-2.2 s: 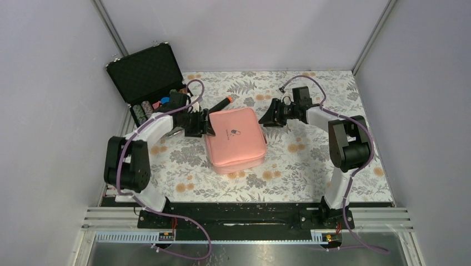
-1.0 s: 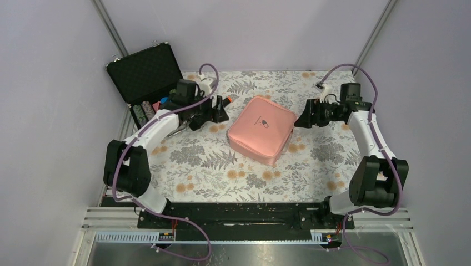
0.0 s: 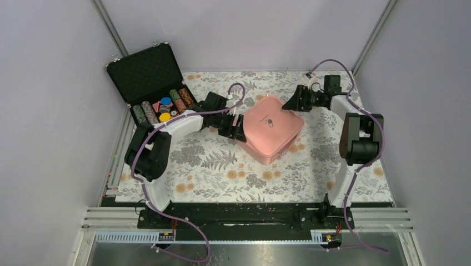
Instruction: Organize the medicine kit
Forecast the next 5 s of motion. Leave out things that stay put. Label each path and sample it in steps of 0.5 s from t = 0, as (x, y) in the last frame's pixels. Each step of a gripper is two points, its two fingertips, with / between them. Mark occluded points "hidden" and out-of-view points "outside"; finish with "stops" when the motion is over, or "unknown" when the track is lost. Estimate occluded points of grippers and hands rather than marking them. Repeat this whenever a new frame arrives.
pink medicine pouch: (270, 129) (269, 134) (268, 134) (268, 135) (268, 137) (264, 134) (260, 132) (254, 129) (249, 128) (247, 125) (244, 121)
robot's left gripper: (237, 138)/(246, 141) (210, 124)/(219, 137) (223, 123)/(223, 134) (234, 121)/(232, 130) (234, 135)/(234, 136) (230, 140)/(230, 140) (225, 141)/(225, 141) (221, 147)/(222, 147) (221, 154)/(221, 154) (231, 154)/(231, 154) (221, 142)/(222, 142)
robot's right gripper: (282, 108)/(289, 109) (292, 116)/(300, 108) (276, 157)/(275, 141) (277, 160)/(277, 144) (278, 161)/(277, 146) (278, 174)/(272, 154) (268, 170)/(259, 150) (253, 156)/(252, 136) (248, 152)/(250, 133) (245, 149)/(249, 134) (262, 156)/(262, 135)

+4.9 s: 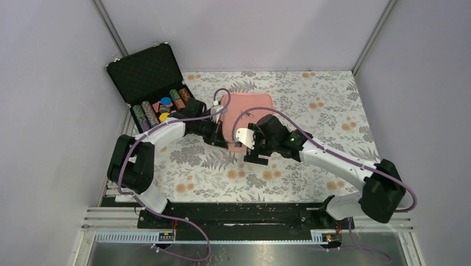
pink medicine pouch: (247, 122) (237, 116) (236, 117) (237, 124) (236, 135) (235, 137) (235, 136) (233, 136) stops
robot's left gripper: (227, 146)/(228, 146) (207, 132)/(207, 132) (204, 132)/(204, 132) (207, 140)/(207, 140) (204, 147)/(204, 147) (193, 146)/(202, 155) (202, 140)/(208, 146) (206, 145)/(206, 145) (199, 142)/(199, 142) (195, 145)/(195, 145) (201, 158)/(201, 158)
robot's right gripper: (254, 157)/(256, 137) (271, 147)/(267, 126) (257, 128)/(252, 111) (249, 140)/(247, 132) (234, 159)/(234, 146) (241, 172)/(239, 152) (242, 173)/(239, 153) (243, 172)/(241, 151) (247, 163)/(243, 142) (236, 156)/(231, 136) (227, 158)/(225, 139)

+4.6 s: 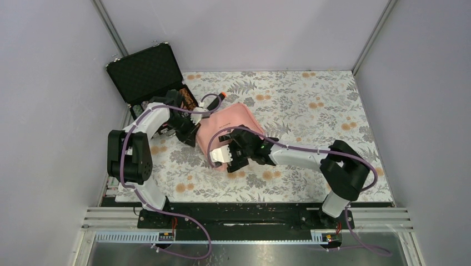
pink medicine pouch: (230, 136) (230, 136) (230, 135) (232, 133) (234, 130) (238, 128) (242, 125) (246, 123) stops
black microphone with orange tip: (213, 105) (214, 105) (215, 105) (217, 102) (218, 99) (218, 96) stops
robot's left gripper: (195, 146)/(195, 146) (203, 159)/(203, 159) (201, 157)/(201, 157) (199, 142)/(200, 142) (201, 137)/(202, 137) (220, 118)/(220, 118) (221, 120)/(221, 120) (213, 132)/(213, 132) (216, 141)/(216, 141) (220, 146)/(220, 146) (215, 142)/(215, 142)
robot's right gripper: (234, 158)/(228, 139) (227, 158)/(226, 139) (235, 162)/(232, 141) (254, 152)/(250, 135) (250, 142)/(250, 141) (255, 153)/(260, 135) (234, 154)/(234, 134) (228, 137)/(229, 132) (228, 136)/(229, 132) (248, 147)/(251, 126) (269, 113)/(282, 102)

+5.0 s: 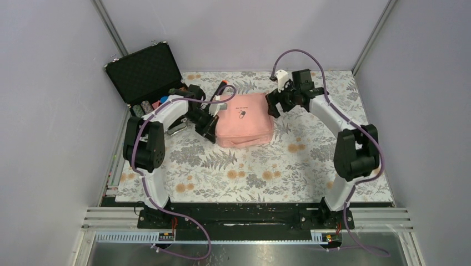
pink medicine pouch: (244, 120) (248, 119) (252, 117) (252, 117) (252, 116) (252, 116) (253, 116) (246, 118) (242, 116) (249, 114) (250, 113)
robot's left gripper: (215, 142)/(215, 142) (209, 123)/(209, 123) (214, 114)/(214, 115) (216, 112)/(216, 113) (218, 116)/(218, 116) (232, 135)/(233, 135) (238, 144)/(238, 144) (223, 141)/(223, 141) (213, 131)/(213, 131) (218, 115)/(218, 115) (218, 116)/(218, 116)
robot's right gripper: (268, 113)/(281, 103) (254, 147)/(265, 140) (253, 163)/(253, 143) (257, 148)/(252, 132) (254, 143)/(251, 133) (247, 139)/(246, 130) (255, 142)/(256, 126) (258, 114)/(270, 104) (256, 126)/(267, 124) (259, 139)/(267, 127) (242, 142)/(243, 123)

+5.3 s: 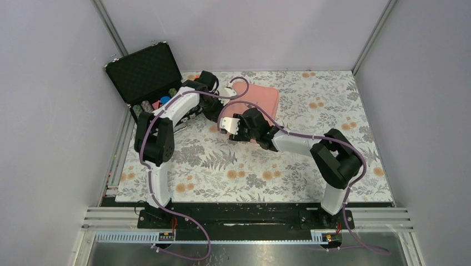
pink medicine pouch: (249, 112) (240, 108) (241, 112) (236, 119) (226, 127) (224, 125) (225, 122) (224, 122) (223, 121) (220, 121) (218, 121)
robot's left gripper: (218, 122)/(218, 122) (222, 133)/(222, 133) (226, 140)/(226, 140) (213, 144)/(213, 144) (187, 129)/(188, 129) (189, 122)/(189, 123) (189, 121)/(189, 121) (189, 123)/(189, 123) (187, 131)/(187, 131) (187, 133)/(187, 133) (197, 147)/(197, 148)
robot's right gripper: (239, 131)/(242, 119) (237, 128)/(240, 118) (252, 120)/(263, 105) (257, 113)/(266, 111) (231, 158)/(236, 149) (240, 156)/(235, 135) (222, 151)/(217, 135) (219, 149)/(216, 134) (221, 150)/(218, 134) stops

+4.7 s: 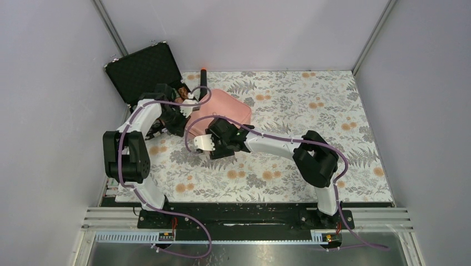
pink medicine pouch: (218, 120) (218, 121) (221, 133) (220, 133) (219, 132) (219, 127) (236, 119) (236, 118) (234, 116) (231, 118) (226, 122)
robot's left gripper: (183, 136)/(184, 136) (201, 150)/(201, 151) (208, 165)/(208, 165) (200, 161)/(200, 161) (197, 160)/(197, 161) (196, 153)/(197, 153) (211, 144)/(211, 144) (209, 142)/(210, 143) (208, 141)/(208, 141) (213, 147)/(213, 147) (219, 152)/(219, 152)
robot's right gripper: (224, 149)/(221, 133) (224, 149)/(222, 134) (240, 152)/(236, 134) (241, 146)/(236, 132) (235, 143)/(229, 130) (235, 137)/(235, 137) (236, 152)/(236, 152) (236, 159)/(233, 139) (228, 147)/(226, 143) (229, 150)/(229, 148) (235, 153)/(234, 149)

